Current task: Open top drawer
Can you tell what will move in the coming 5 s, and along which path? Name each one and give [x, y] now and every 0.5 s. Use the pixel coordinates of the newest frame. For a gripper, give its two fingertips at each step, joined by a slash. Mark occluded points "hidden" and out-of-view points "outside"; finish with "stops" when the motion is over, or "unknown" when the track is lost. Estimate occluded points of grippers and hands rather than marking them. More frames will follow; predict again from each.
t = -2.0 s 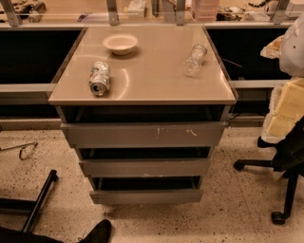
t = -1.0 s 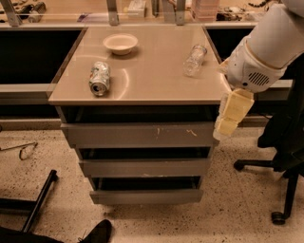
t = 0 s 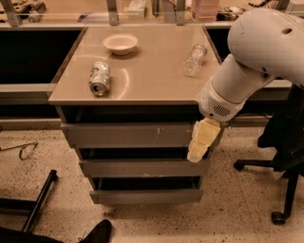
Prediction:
robot gripper: [197, 99]/[192, 159] [192, 110]/[187, 167] [187, 122]/[182, 175] [185, 119]/[180, 171] [185, 109]/[176, 161] [184, 113]/[175, 162] [184, 117]/[174, 163] [180, 116]/[171, 162] [176, 116]/[168, 161] [178, 121]/[170, 168] [179, 124]/[171, 171]

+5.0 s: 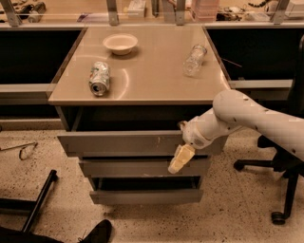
gray top drawer: [143, 132] [143, 133] [143, 138] [143, 139] [143, 141] [142, 147] [142, 150] [142, 154] [142, 155] [142, 157] [141, 159]
robot gripper: [179, 124]/[171, 171] [180, 126]/[172, 174] [181, 132]/[175, 182] [182, 135]/[176, 186] [187, 142]/[179, 200] [190, 152]/[183, 211] [191, 158]/[185, 223] [193, 166]/[186, 234] [193, 168]/[187, 238] [194, 173]/[188, 241] [195, 177]/[189, 241]

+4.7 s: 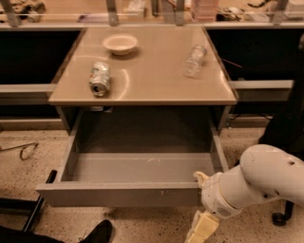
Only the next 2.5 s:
gray top drawer: [142, 158] [141, 159] [141, 161] [141, 164] [140, 169] [140, 172]
dark snack packet: [104, 104] [103, 106] [103, 107] [103, 110] [102, 114] [101, 116]
robot gripper: [195, 174]/[188, 241] [195, 178]/[189, 241] [196, 181]/[190, 241] [198, 188]/[193, 241] [204, 200]/[198, 241] [207, 207]/[202, 241]

